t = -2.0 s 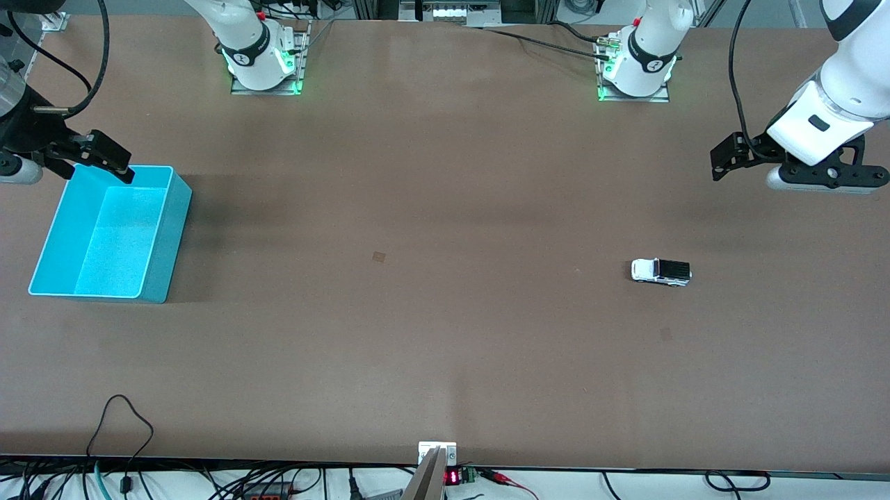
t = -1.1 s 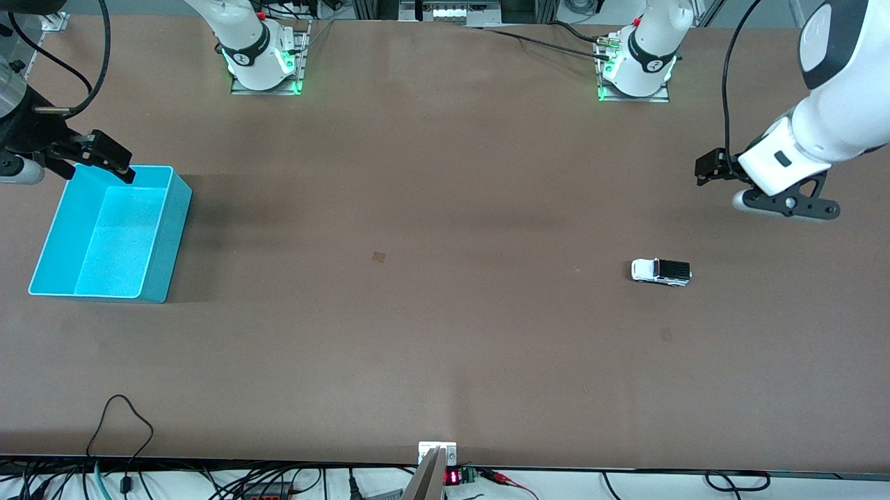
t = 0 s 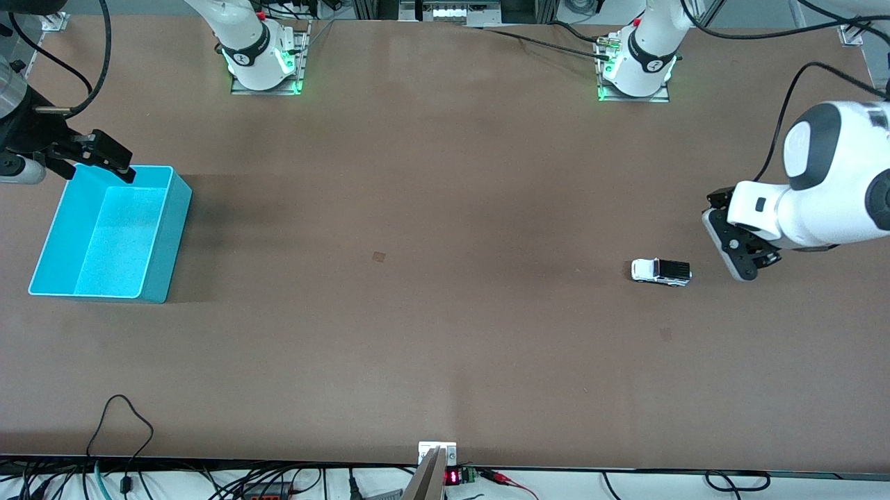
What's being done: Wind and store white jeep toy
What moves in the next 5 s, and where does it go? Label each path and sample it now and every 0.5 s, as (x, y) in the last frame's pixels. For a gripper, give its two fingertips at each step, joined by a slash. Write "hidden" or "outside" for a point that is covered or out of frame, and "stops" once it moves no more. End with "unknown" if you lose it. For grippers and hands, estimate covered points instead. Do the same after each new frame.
white jeep toy: (661, 272) (661, 272) (661, 272) (661, 272) (664, 270) (678, 270) (699, 271) (727, 272) (754, 273) (731, 271) (694, 269)
robot's left gripper: (708, 212)/(730, 251) (683, 239)/(689, 278) (673, 250)/(675, 286) (665, 247)/(667, 281) (663, 258)/(663, 277) (668, 259)/(669, 277) (715, 261)/(717, 280) (747, 263)/(750, 281) (759, 262)/(762, 282) (777, 252)/(781, 288) (786, 236)/(796, 278)

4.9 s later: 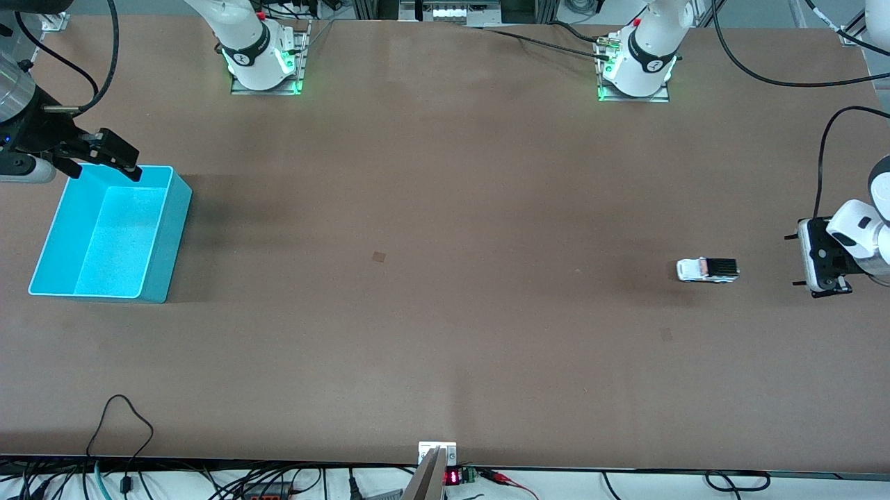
white jeep toy: (708, 269) (622, 267) (515, 262) (400, 258) (287, 254) (203, 249) stops
robot's left gripper: (788, 240)/(796, 281) (749, 231)/(774, 268) (690, 228)/(733, 251) (693, 202)/(748, 212) (732, 186)/(790, 189) (734, 180)/(792, 181) (733, 186)/(791, 189) (740, 185)/(798, 187) (747, 182)/(804, 183) (748, 179)/(806, 180) (737, 177)/(794, 179)
robot's right gripper: (79, 172)/(134, 175) (79, 172)/(134, 175) (77, 172)/(132, 175) (87, 172)/(143, 174) (90, 173)/(146, 172) (109, 185)/(162, 183) (143, 210)/(186, 187) (179, 241)/(202, 205) (191, 264)/(203, 228) (196, 263)/(208, 229) (199, 257)/(207, 233)

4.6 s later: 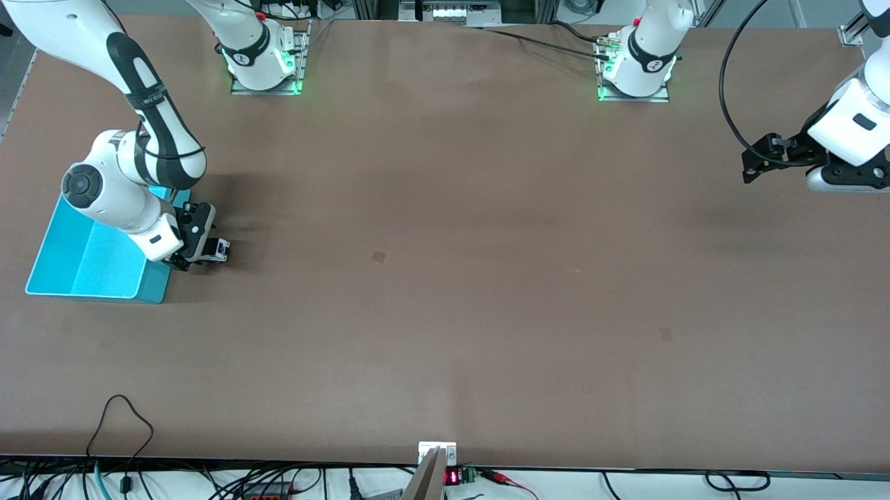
white jeep toy: (202, 249) (199, 251) (197, 254) (185, 251) (146, 231) (116, 213) (122, 214) (130, 216) stops
robot's left gripper: (747, 178)/(804, 179) (736, 177)/(794, 180) (734, 169)/(792, 172) (742, 162)/(799, 163) (742, 158)/(799, 159) (754, 153)/(814, 154) (757, 153)/(817, 153) stops
robot's right gripper: (196, 261)/(208, 228) (201, 255)/(207, 237) (206, 265)/(211, 247) (174, 259)/(189, 242) (130, 231)/(153, 224) (96, 213)/(119, 212) (111, 216)/(131, 217) (121, 217)/(140, 218) (111, 217)/(139, 219) (74, 212)/(117, 210) (80, 214)/(128, 208)

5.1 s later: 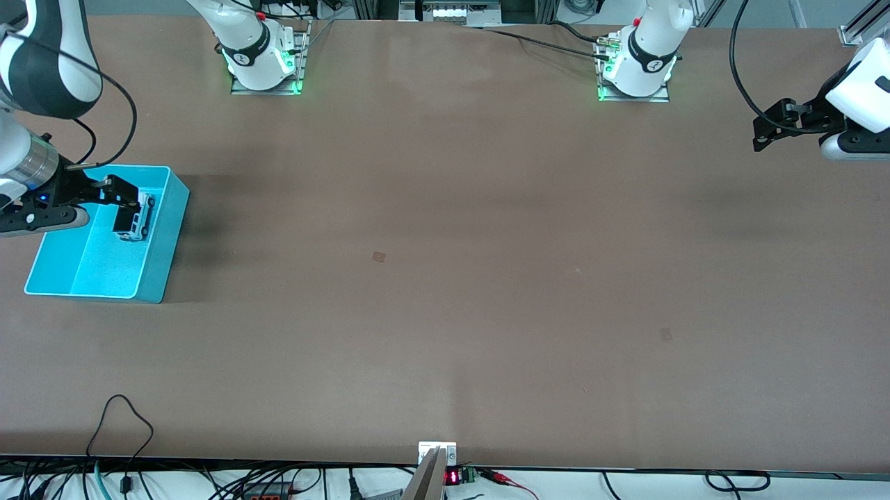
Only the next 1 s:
robot's right gripper: (85, 214)/(134, 207) (80, 204)/(132, 197) (87, 174)/(142, 170)

